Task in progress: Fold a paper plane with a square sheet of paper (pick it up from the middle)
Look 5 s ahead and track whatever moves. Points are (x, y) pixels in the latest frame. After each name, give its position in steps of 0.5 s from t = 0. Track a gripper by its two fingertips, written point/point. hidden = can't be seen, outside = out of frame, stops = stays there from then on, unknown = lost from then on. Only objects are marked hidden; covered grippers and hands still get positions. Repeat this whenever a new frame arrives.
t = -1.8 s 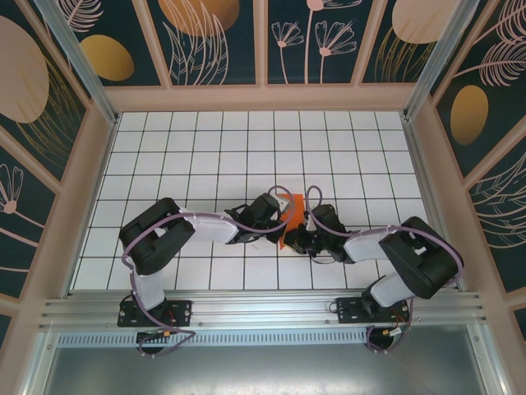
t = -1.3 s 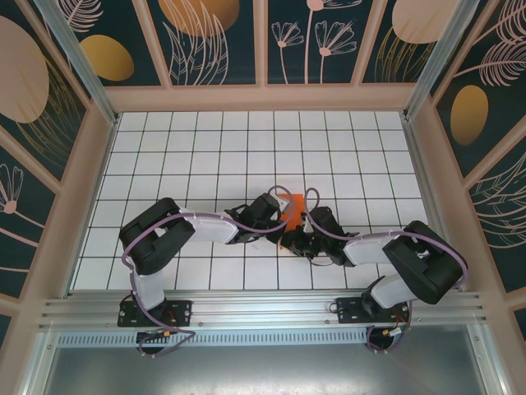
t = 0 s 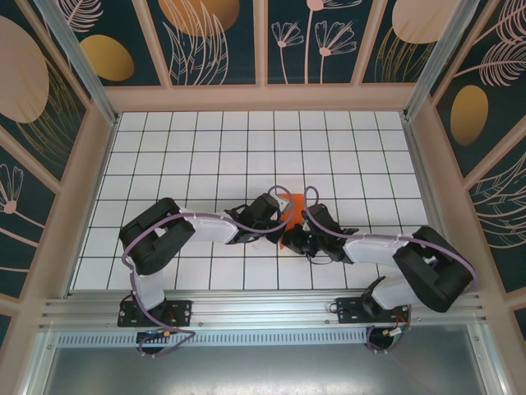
robot's left gripper: (282, 227)/(282, 228) (282, 227)/(282, 228) (282, 227)/(282, 228) (282, 227)/(282, 228) (282, 227)/(282, 228) (279, 225)/(284, 227) (274, 208)/(278, 210) (288, 216)/(291, 217) (290, 220)/(292, 221) (280, 220)/(282, 220) (279, 222)/(281, 222)
robot's right gripper: (282, 241)/(284, 242) (296, 224)/(297, 225) (295, 222)/(296, 223) (297, 219)/(299, 220) (300, 214)/(301, 215) (299, 213)/(301, 214) (299, 213)/(301, 214) (299, 212)/(301, 213) (299, 212)/(301, 213) (298, 208)/(302, 209) (298, 207)/(305, 211)

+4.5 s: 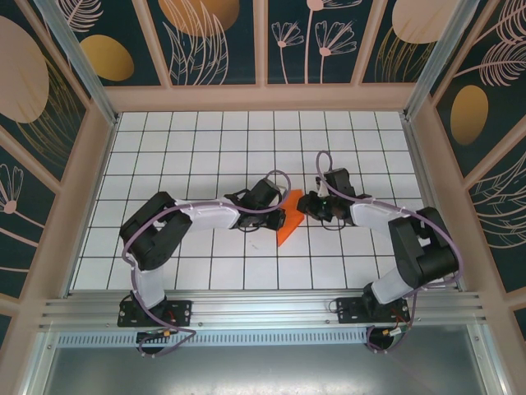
robot's left gripper: (280, 220)/(282, 220) (279, 222)/(281, 222) (279, 222)/(281, 223) (280, 222)/(281, 223) (280, 222)/(282, 223) (280, 222)/(282, 223) (276, 217)/(284, 218) (288, 226)/(291, 226) (286, 234)/(287, 234) (285, 231)/(286, 232) (275, 212)/(276, 212)
robot's right gripper: (298, 207)/(302, 209) (298, 207)/(305, 211) (296, 211)/(304, 215) (297, 209)/(305, 214) (296, 210)/(303, 215) (292, 211)/(298, 215) (290, 216)/(293, 218) (291, 218)/(292, 219) (289, 218)/(293, 221) (289, 223)/(290, 223) (288, 224)/(288, 224)

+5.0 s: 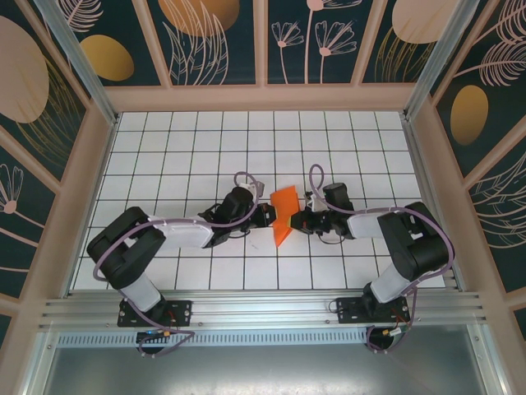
robot's right gripper: (288, 224)/(288, 224) (284, 223)/(288, 225) (283, 227)/(286, 228) (282, 226)/(287, 228) (281, 231)/(284, 232) (281, 231)/(285, 232) (277, 234)/(282, 235) (280, 236)/(280, 236) (275, 238)/(279, 238) (276, 239)/(279, 239) (286, 221)/(294, 225)

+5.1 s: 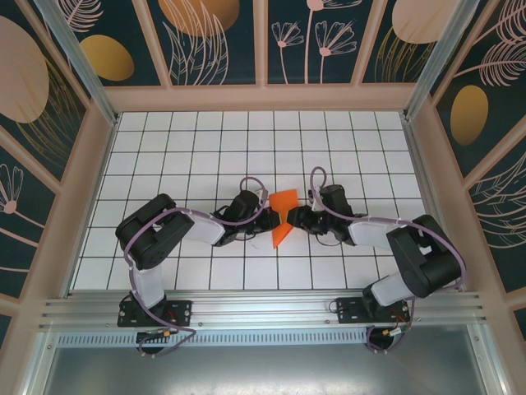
robot's left gripper: (279, 219)/(280, 219) (279, 220)/(280, 220) (278, 216)/(286, 217) (275, 229)/(286, 233) (272, 229)/(282, 234) (275, 226)/(281, 229) (279, 228)/(279, 228) (276, 232)/(276, 233) (274, 232)/(274, 232) (272, 229)/(272, 229) (269, 230)/(269, 229)
robot's right gripper: (287, 218)/(294, 222) (290, 216)/(291, 217) (289, 219)/(289, 219) (287, 215)/(287, 215) (286, 213)/(286, 213) (285, 211)/(285, 212) (285, 212)/(287, 213) (286, 204)/(296, 208) (289, 210)/(291, 211) (287, 221)/(288, 222) (285, 221)/(287, 221)

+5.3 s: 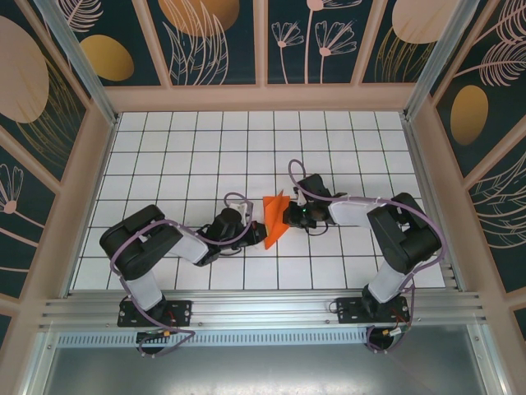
robot's right gripper: (285, 220)/(286, 221) (283, 221)/(285, 222) (283, 221)/(285, 222) (282, 219)/(284, 219) (273, 212)/(274, 213) (272, 215)/(273, 216) stops

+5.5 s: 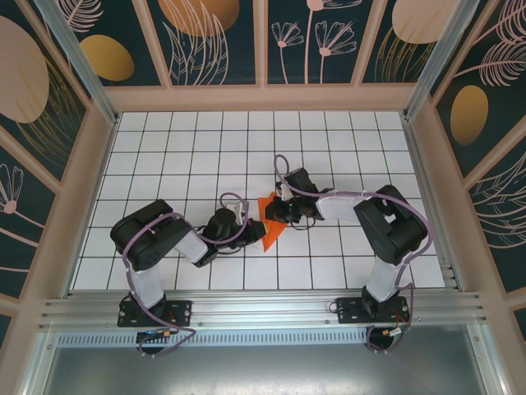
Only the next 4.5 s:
robot's left gripper: (267, 229)/(267, 229) (266, 229)/(268, 228) (259, 226)/(267, 223) (258, 218)/(264, 217) (258, 224)/(265, 222) (262, 223)/(265, 221) stops
robot's right gripper: (266, 216)/(267, 217) (266, 218)/(268, 218) (267, 218)/(268, 218) (267, 218)/(268, 218) (267, 218)/(268, 218) (267, 217)/(268, 218) (267, 216)/(268, 217) (274, 220)/(275, 221) (279, 226)/(280, 226) (279, 226)/(280, 226)

